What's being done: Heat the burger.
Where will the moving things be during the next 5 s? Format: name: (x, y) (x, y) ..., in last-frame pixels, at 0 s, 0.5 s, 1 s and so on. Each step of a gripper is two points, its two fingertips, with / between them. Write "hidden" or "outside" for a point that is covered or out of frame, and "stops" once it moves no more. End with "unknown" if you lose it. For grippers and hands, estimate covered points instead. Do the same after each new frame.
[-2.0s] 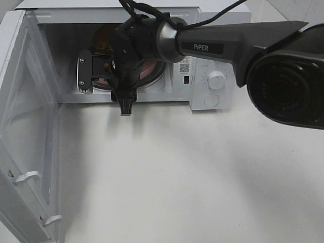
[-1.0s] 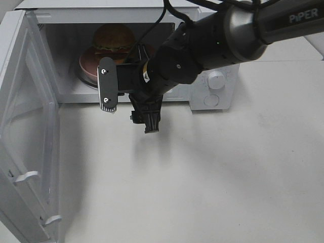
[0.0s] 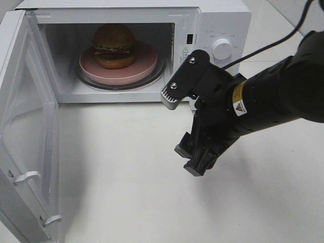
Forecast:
right gripper: (201, 102)/(182, 146) (274, 120)/(247, 170) outside outside outside outside outside outside outside outside outside

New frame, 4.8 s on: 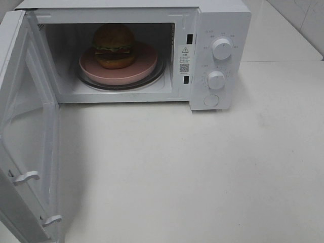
white microwave door: (15, 124) (15, 124) (15, 124) (15, 124) (19, 123) (39, 119) (74, 102) (108, 81) (111, 71) (111, 65) (111, 63)
left gripper: outside outside outside outside outside (18, 95)/(19, 99) (55, 85)/(56, 89) (98, 71)/(99, 75) (127, 55)/(129, 59) (151, 44)/(153, 48) (162, 49)/(165, 52)

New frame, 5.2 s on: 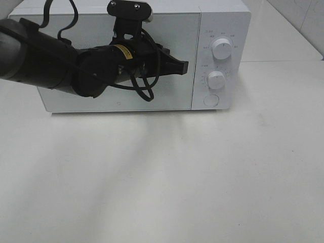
left gripper: (167, 51)/(169, 54) (179, 98)/(181, 104) (140, 168)/(141, 175) outside outside outside outside outside outside outside outside

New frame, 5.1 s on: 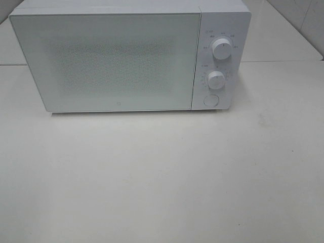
right gripper: outside outside outside outside outside outside (291, 56)/(323, 55) (274, 61)/(322, 60) (242, 74)/(291, 73) (218, 89)/(266, 89) (209, 94)/(254, 94)

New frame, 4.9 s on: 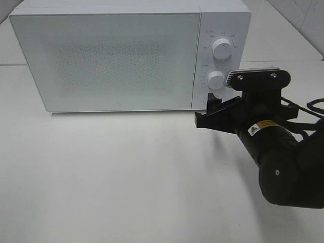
right gripper: (211, 96)/(257, 96) (200, 87)/(243, 87) (193, 79)/(233, 79) (200, 75)/(233, 76) (205, 77)/(227, 78) (208, 76)/(225, 80) (209, 74)/(223, 84) (211, 72)/(221, 87) (216, 71)/(215, 89) (219, 71)/(212, 89) (219, 71)/(212, 89)

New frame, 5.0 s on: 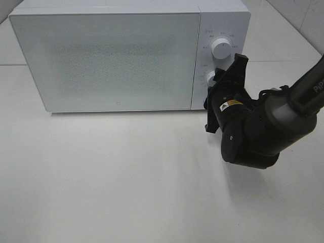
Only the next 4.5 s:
right gripper: (219, 71)/(212, 89) (218, 71)/(212, 89) (216, 69)/(211, 94) (210, 65)/(210, 100) (189, 77)/(208, 107) (200, 102)/(232, 116) (254, 109)/(295, 122) outside outside outside

